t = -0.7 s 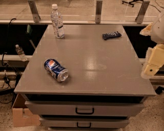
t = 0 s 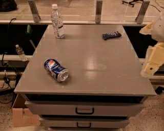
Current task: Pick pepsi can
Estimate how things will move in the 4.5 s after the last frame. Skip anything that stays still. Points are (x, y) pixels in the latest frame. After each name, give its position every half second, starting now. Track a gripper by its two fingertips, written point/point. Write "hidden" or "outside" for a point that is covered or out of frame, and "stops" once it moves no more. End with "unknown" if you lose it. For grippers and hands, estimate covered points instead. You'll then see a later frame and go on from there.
blue pepsi can: (56, 70) (56, 70) (56, 70) (56, 70) (56, 70) (56, 70) (56, 70) (56, 69) (58, 63) (60, 59)
robot gripper: (146, 75)/(140, 32) (116, 74)/(115, 36) (87, 69)/(93, 35) (80, 69)/(87, 37) (67, 71)/(75, 42) (54, 74)/(63, 47) (47, 78)/(57, 52) (51, 78)/(59, 59) (56, 72)/(62, 57) (59, 68)/(64, 53)

